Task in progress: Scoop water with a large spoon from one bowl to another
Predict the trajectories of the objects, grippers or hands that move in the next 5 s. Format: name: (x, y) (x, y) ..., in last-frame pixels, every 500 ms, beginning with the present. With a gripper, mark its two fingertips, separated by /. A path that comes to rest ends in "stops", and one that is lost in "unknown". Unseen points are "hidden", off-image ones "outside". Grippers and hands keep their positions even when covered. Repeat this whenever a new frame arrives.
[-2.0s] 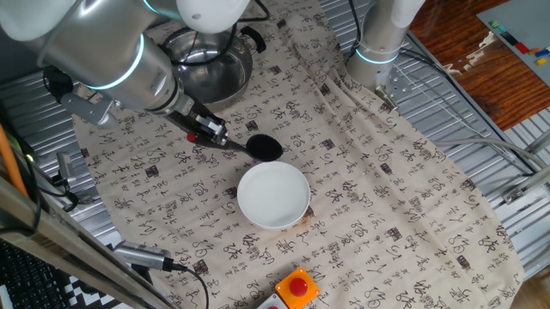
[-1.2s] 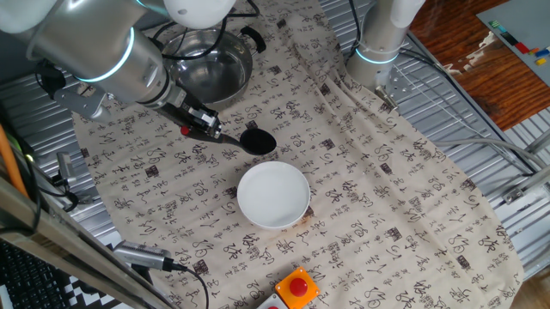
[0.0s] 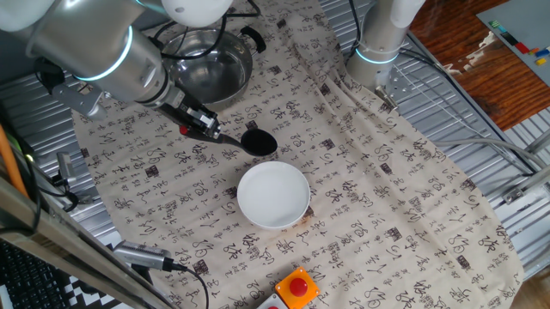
large black spoon with red handle: (234, 141) (234, 142) (234, 142) (234, 141) (233, 139) (232, 134) (230, 129) (227, 125) (226, 121) (223, 117) (219, 111)
gripper: (216, 133)/(208, 129) (216, 133)/(208, 129) (216, 133)/(208, 129) (216, 133)/(209, 129) (215, 132)/(208, 128) (214, 126)/(206, 122) (213, 122)/(205, 118) (210, 118)/(202, 115) (209, 114)/(201, 111) (205, 107)/(197, 105) (201, 102)/(193, 99)

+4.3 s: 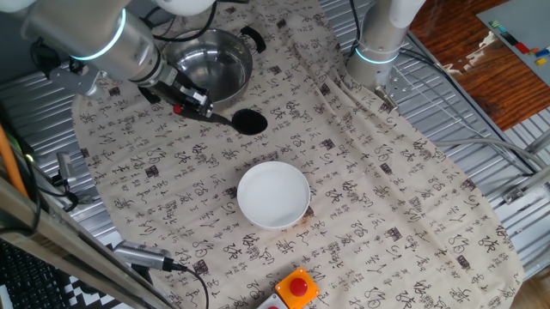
large black spoon with red handle: (224, 119) (221, 113) (216, 108) (213, 104) (211, 101) stops
gripper: (207, 110)/(199, 107) (203, 103)/(195, 101) (198, 99)/(191, 97) (195, 94)/(188, 92) (193, 91)/(185, 89) stops

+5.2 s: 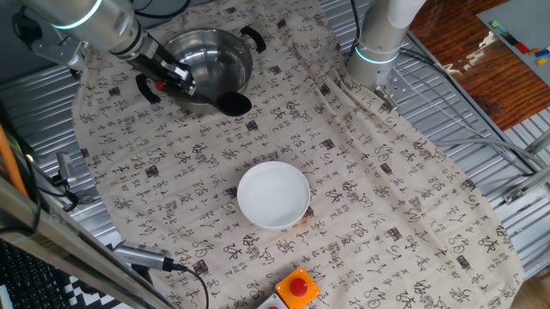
large black spoon with red handle: (208, 100) (207, 97) (206, 91) (204, 86) (203, 84) (203, 84) (202, 84) (198, 81) (194, 78) (191, 76) (191, 75)
gripper: (191, 90)/(184, 87) (189, 87)/(182, 85) (189, 80)/(181, 78) (187, 74)/(179, 72) (187, 74)/(180, 72) (187, 74)/(179, 72) (186, 74)/(179, 71) (180, 70)/(173, 68) (177, 67)/(170, 66) (176, 63)/(168, 62) (176, 62)/(169, 62)

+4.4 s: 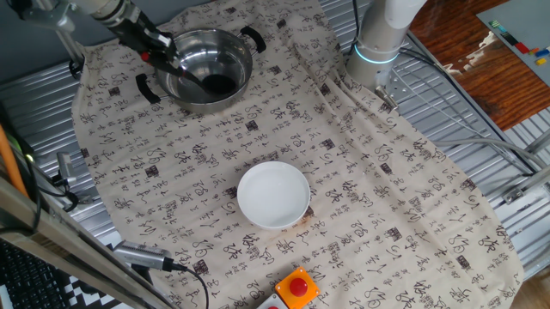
large black spoon with red handle: (191, 76) (191, 75) (191, 74) (191, 74) (187, 74) (187, 74) (186, 74) (186, 75) (186, 75) (184, 74) (179, 71)
gripper: (176, 64)/(169, 63) (176, 62)/(169, 62) (176, 60)/(169, 60) (175, 59)/(168, 59) (171, 59)/(164, 59) (171, 59)/(165, 59) (171, 59)/(164, 59) (171, 59)/(164, 59) (171, 59)/(164, 59) (169, 59)/(162, 58) (163, 55)/(156, 55)

